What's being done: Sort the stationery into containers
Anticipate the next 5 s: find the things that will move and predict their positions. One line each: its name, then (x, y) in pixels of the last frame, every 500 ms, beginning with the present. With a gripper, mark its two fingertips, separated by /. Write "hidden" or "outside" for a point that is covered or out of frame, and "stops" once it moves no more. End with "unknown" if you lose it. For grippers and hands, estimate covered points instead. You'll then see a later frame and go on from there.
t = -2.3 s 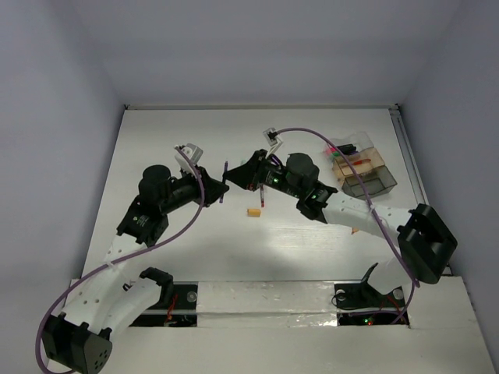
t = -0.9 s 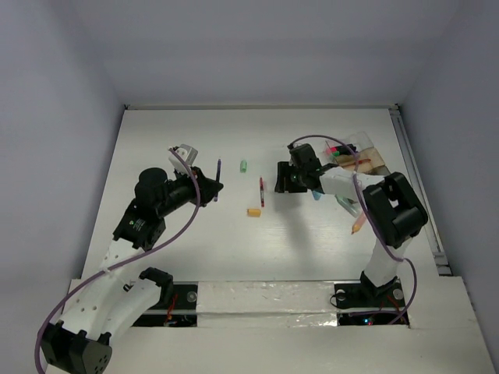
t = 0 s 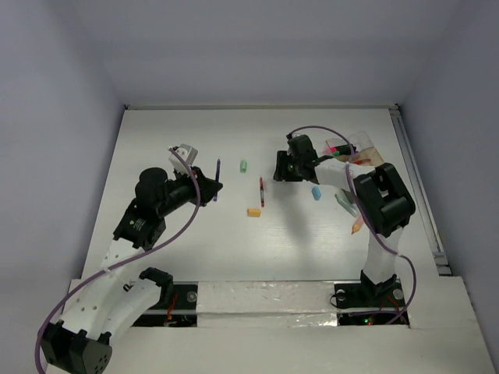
purple pen: (218, 180) (217, 180) (216, 179) (216, 179) (221, 182) (223, 182) (223, 181) (222, 181) (220, 179) (219, 182) (219, 192)
clear pen cap: hidden hidden (286, 181) (284, 181) (259, 153) (232, 151) (225, 152) (225, 153) (221, 157) (221, 159) (222, 171)
left gripper: (223, 185)/(222, 187) (223, 184)/(222, 186) (222, 184)/(221, 186) (222, 184)/(221, 186) (227, 186)/(226, 189) (229, 187)/(228, 189) (229, 186)/(228, 189) (228, 186)/(227, 188) (226, 184)/(225, 186) (225, 187)/(224, 189) (225, 198)/(224, 200)
right gripper: (275, 181)/(287, 182) (281, 181)/(289, 179) (278, 179)/(287, 178) (279, 179)/(284, 178) (255, 146)/(257, 148) (229, 141)/(229, 144) (223, 143)/(223, 145) (222, 144)/(223, 146) (218, 147)/(219, 150) (218, 151)/(219, 153) (220, 163)/(221, 165)

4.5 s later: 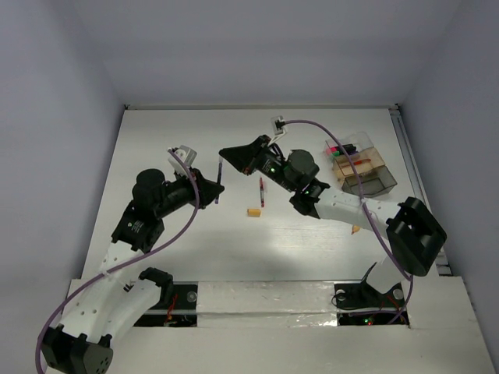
purple pen: (219, 182) (219, 192) (220, 201) (223, 199) (226, 198) (296, 174) (362, 152) (367, 160) (358, 161) (354, 162) (354, 162)
clear pen cap: (221, 159) (222, 171) (223, 181) (227, 179) (231, 177) (305, 160) (375, 144) (377, 154) (369, 155) (366, 159) (366, 159)
left gripper: (225, 187)/(224, 189) (225, 198)/(224, 200) (225, 206)/(224, 209) (228, 204)/(227, 206) (231, 202)/(230, 204) (234, 198)/(233, 201) (237, 194)/(235, 197) (235, 194)/(235, 198) (235, 193)/(234, 196) (234, 192)/(233, 196) (230, 188)/(229, 191)
right gripper: (218, 151)/(219, 153) (220, 163)/(221, 165) (221, 172)/(221, 175) (225, 171)/(225, 173) (229, 169)/(229, 171) (305, 157)/(306, 158) (376, 147)/(378, 145) (380, 151)/(381, 153) (373, 151)/(375, 155) (354, 147)/(359, 155) (271, 162)/(279, 169)

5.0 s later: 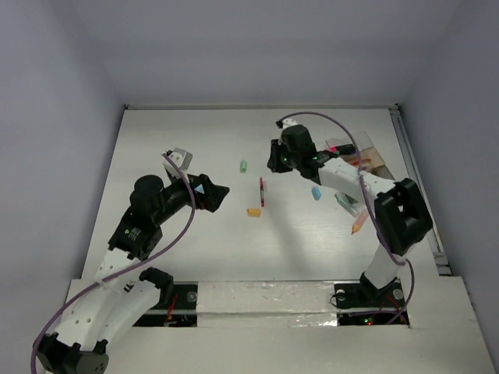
red pen: (262, 192) (262, 192) (261, 192) (259, 187) (245, 173) (228, 161) (220, 163) (212, 164) stops
left gripper: (229, 188)/(228, 191) (229, 187)/(228, 191) (229, 187)/(228, 190) (229, 186)/(228, 189) (228, 184)/(227, 187) (225, 181)/(224, 184) (222, 179)/(221, 182) (219, 178)/(218, 180) stops
right gripper: (267, 166)/(275, 172) (264, 180)/(270, 183) (260, 193)/(265, 194) (257, 194)/(261, 194) (244, 178)/(246, 180) (232, 166)/(232, 168) (235, 168)/(236, 171) (238, 170)/(239, 173) (261, 174)/(268, 177) (263, 189)/(276, 186) (260, 193)/(271, 188)

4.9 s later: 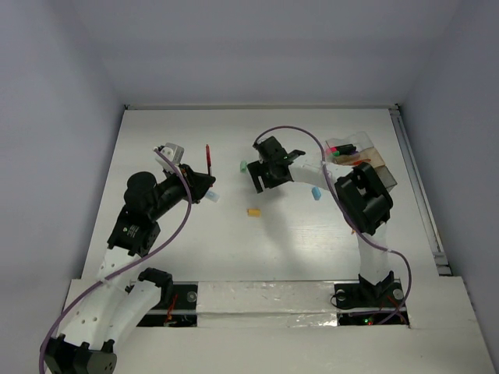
clear pen cap: (264, 186) hidden hidden hidden (273, 179) (274, 177) (275, 174) (275, 171) (276, 175) (273, 182) (267, 185)
right gripper: (258, 193)/(270, 189) (264, 191)/(273, 188) (265, 189)/(275, 187) (266, 187)/(277, 187) (267, 185)/(278, 185) (269, 181)/(279, 182) (270, 175)/(277, 175) (271, 171)/(277, 170) (272, 173)/(276, 174) (268, 177)/(271, 180) (261, 177)/(262, 180)

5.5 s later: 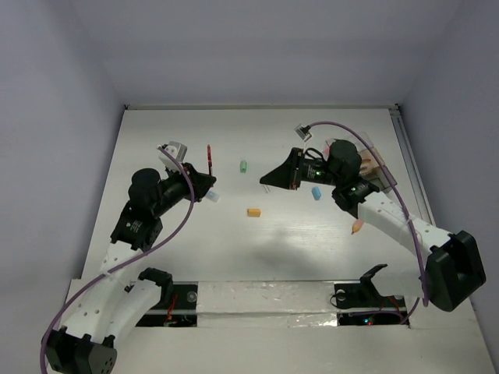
clear pen cap: (266, 188) (281, 216) (281, 216) (283, 217) (282, 217) (282, 217) stops
right gripper: (260, 180)/(260, 183) (274, 217)/(281, 218) (278, 221)/(288, 218) (275, 230)/(290, 227) (271, 234)/(288, 230) (272, 231)/(288, 227) (274, 225)/(288, 222) (271, 220)/(285, 218) (275, 220)/(289, 218) (272, 217)/(285, 216) (272, 216)/(282, 215)

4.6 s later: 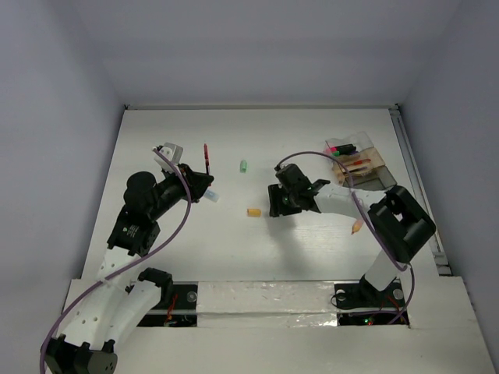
red pen: (207, 164) (207, 164) (207, 164) (208, 165) (212, 167) (217, 169) stops
clear pen cap: (280, 214) (279, 214) (278, 214) (276, 210) (248, 153) (225, 140) (220, 135) (219, 137) (217, 140) (216, 144) (215, 148)
left gripper: (214, 177)/(214, 179) (214, 177)/(214, 179) (214, 177)/(214, 179) (215, 177)/(214, 179) (219, 179)/(218, 182) (222, 182)/(221, 184) stops
right gripper: (271, 217)/(283, 216) (272, 216)/(281, 214) (273, 215)/(279, 213) (273, 210)/(277, 210) (244, 144)/(245, 146) (222, 132)/(222, 135) (217, 126)/(218, 129) (216, 129)/(217, 131) (214, 132)/(215, 134) (213, 136)/(213, 138) (212, 140)/(213, 142)

